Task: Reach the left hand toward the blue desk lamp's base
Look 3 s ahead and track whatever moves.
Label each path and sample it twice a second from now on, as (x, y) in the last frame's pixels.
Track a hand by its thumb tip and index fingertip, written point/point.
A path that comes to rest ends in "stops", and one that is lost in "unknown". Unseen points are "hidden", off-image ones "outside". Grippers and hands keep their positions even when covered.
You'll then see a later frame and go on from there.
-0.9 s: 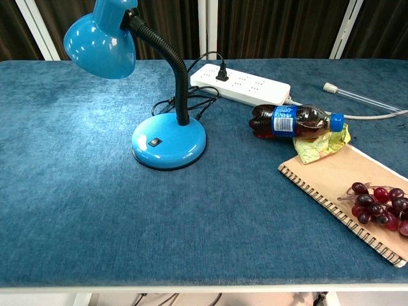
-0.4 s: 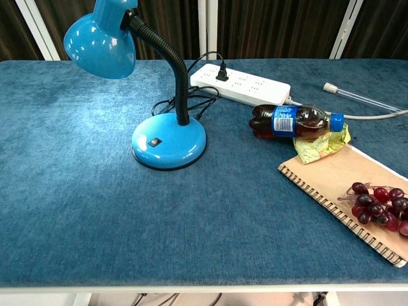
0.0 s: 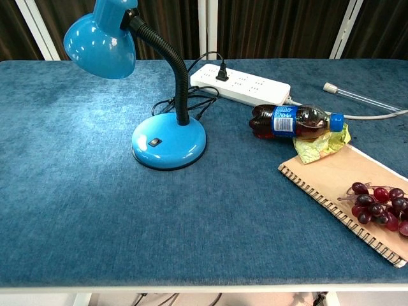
left robot hand: outside (0, 147)/(37, 75) (122, 183)/(166, 113) (132, 192)/(164, 142) (125, 188)/(158, 142) (127, 186)/(159, 138) (129, 185)/(159, 136)

